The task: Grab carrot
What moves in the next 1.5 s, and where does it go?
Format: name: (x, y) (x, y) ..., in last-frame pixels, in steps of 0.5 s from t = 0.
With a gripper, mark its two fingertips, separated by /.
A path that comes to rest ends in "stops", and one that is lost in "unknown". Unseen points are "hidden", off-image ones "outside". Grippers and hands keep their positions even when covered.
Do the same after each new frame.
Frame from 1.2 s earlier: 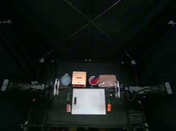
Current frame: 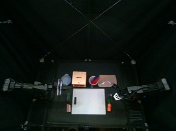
right gripper: (110, 96)/(111, 98) (109, 100)/(110, 102) (108, 102)/(109, 106) (108, 104)/(109, 108)

